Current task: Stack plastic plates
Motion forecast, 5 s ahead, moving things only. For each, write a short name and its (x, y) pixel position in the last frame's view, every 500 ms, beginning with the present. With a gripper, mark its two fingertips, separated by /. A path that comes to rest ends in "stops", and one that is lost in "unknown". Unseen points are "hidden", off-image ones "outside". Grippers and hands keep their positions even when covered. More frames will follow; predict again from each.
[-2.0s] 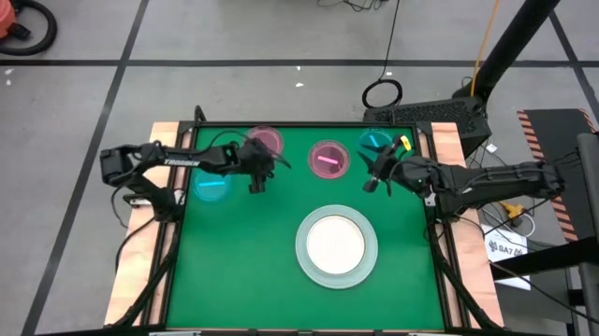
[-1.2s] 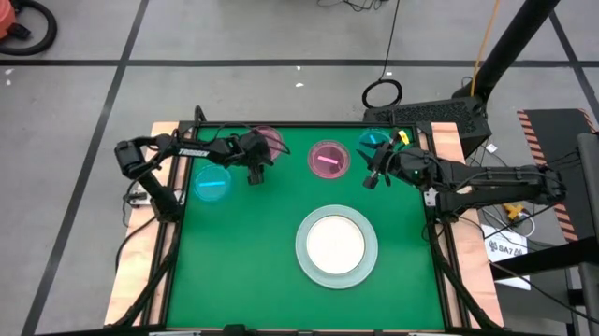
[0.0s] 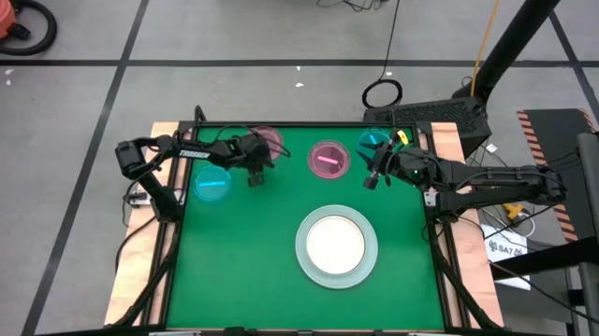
translucent pink plastic plate: (265, 143) (265, 143) (264, 143) (267, 150) (276, 172) (281, 191) (283, 193) (284, 192) (285, 188) (293, 181) (308, 204)
robot's left gripper: (262, 159)/(263, 164) (262, 159)/(263, 163) (262, 159)/(263, 163) (262, 166)/(262, 166) (273, 194)/(273, 194) (273, 212)/(273, 212) (275, 212)/(275, 212) (276, 212)/(276, 212) (277, 207)/(276, 210) (274, 194)/(274, 205) (263, 184)/(263, 197)
robot's right gripper: (357, 149)/(360, 144) (357, 149)/(360, 144) (357, 149)/(360, 144) (356, 150)/(359, 145) (321, 191)/(321, 185) (302, 207)/(299, 197) (295, 206)/(291, 197) (294, 201)/(293, 199) (294, 201)/(293, 200) (302, 195)/(302, 194) (326, 221)/(326, 220)

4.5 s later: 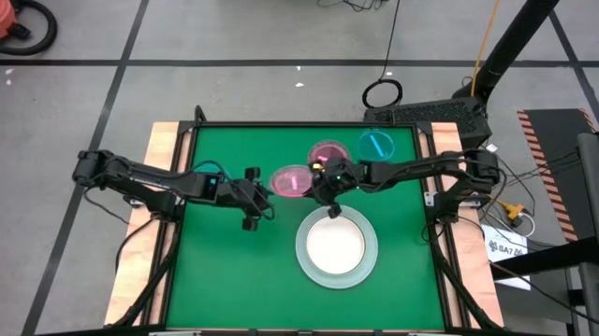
translucent pink plastic plate: (293, 181) (308, 204) (323, 227) (333, 241) stops
robot's left gripper: (274, 194)/(274, 205) (263, 184)/(263, 197) (256, 188)/(257, 200) (251, 191)/(254, 202) (235, 191)/(241, 199) (225, 186)/(232, 193) (224, 184)/(230, 191) (227, 184)/(233, 190) (228, 187)/(233, 191) (232, 190)/(233, 192) (242, 198)/(244, 199)
robot's right gripper: (302, 195)/(302, 194) (326, 221)/(326, 220) (338, 250)/(338, 249) (339, 257)/(336, 246) (337, 239)/(334, 226) (334, 195)/(332, 182) (336, 183)/(333, 169) stops

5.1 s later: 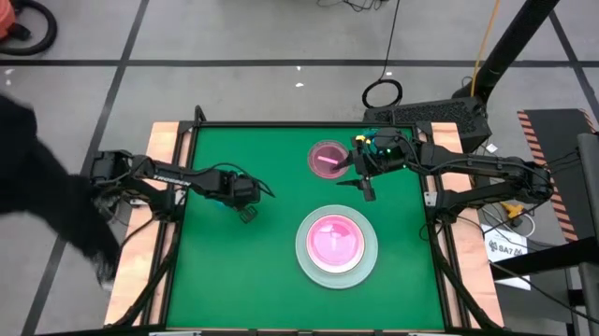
robot's left gripper: (243, 200)/(245, 201) (246, 202)/(248, 203) (248, 204)/(251, 209) (241, 186)/(246, 193) (232, 171)/(237, 177) (235, 169)/(236, 177) (239, 163)/(239, 171) (239, 168)/(239, 175) (237, 164)/(237, 171) (237, 166)/(238, 173) (238, 169)/(238, 176)

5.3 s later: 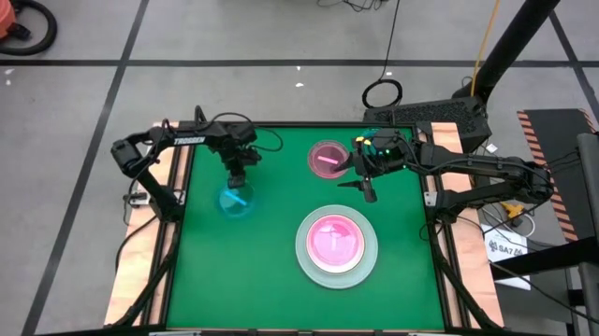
translucent blue plastic plate: (237, 200) (237, 200) (237, 200) (237, 199) (237, 198) (237, 197) (238, 191) (248, 191) (258, 189) (267, 186) (276, 182)
robot's left gripper: (243, 176)/(243, 182) (240, 168)/(240, 175) (238, 174)/(238, 181) (239, 170)/(239, 177) (241, 171)/(241, 178) (241, 174)/(241, 180) (240, 179)/(240, 182) (246, 172)/(246, 173) (254, 169)/(254, 169) (258, 165)/(258, 165) (262, 162)/(262, 162)
robot's right gripper: (337, 184)/(334, 171) (337, 184)/(334, 171) (337, 184)/(335, 172) (337, 184)/(335, 171) (337, 184)/(335, 172) (338, 185)/(335, 173) (338, 187)/(337, 175) (339, 195)/(339, 184) (329, 191)/(332, 180) (299, 183)/(304, 175) (292, 180)/(297, 171)

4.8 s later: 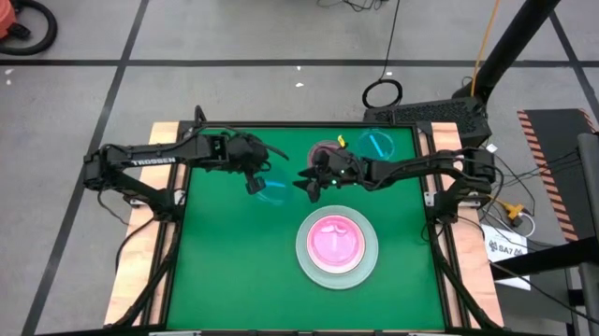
translucent blue plastic plate: (273, 185) (280, 179) (287, 173) (290, 169) (292, 174) (315, 198) (334, 224) (337, 235) (333, 239) (332, 244) (333, 245)
robot's left gripper: (263, 164)/(263, 164) (260, 158)/(260, 158) (270, 157)/(270, 157) (273, 155)/(273, 156) (274, 155)/(277, 162) (273, 148)/(277, 163) (274, 146)/(278, 161) (275, 145)/(278, 161) (275, 145)/(278, 161) stops
robot's right gripper: (293, 181)/(298, 173) (295, 170)/(300, 162) (299, 167)/(305, 157) (300, 163)/(302, 160) (301, 163)/(302, 162) (307, 177)/(308, 175) (334, 209)/(334, 208) (331, 216)/(331, 215) (329, 214)/(330, 212) (328, 212)/(330, 207) (327, 206)/(330, 201)

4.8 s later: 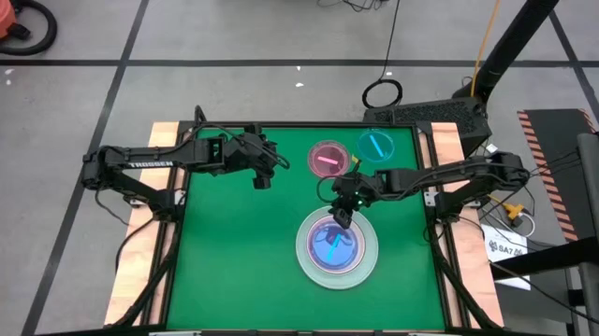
robot's left gripper: (277, 144)/(280, 160) (279, 139)/(283, 154) (274, 121)/(279, 136) (278, 118)/(282, 132) (280, 134)/(284, 148) (266, 138)/(270, 152) (264, 144)/(267, 159) (264, 136)/(268, 151) stops
robot's right gripper: (327, 211)/(330, 206) (327, 201)/(330, 196) (328, 180)/(333, 177) (337, 161)/(343, 158) (355, 147)/(361, 144) (362, 141)/(368, 137) (369, 155)/(372, 149) (361, 151)/(366, 145) (359, 155)/(363, 147) (359, 155)/(361, 148) (366, 163)/(369, 155)

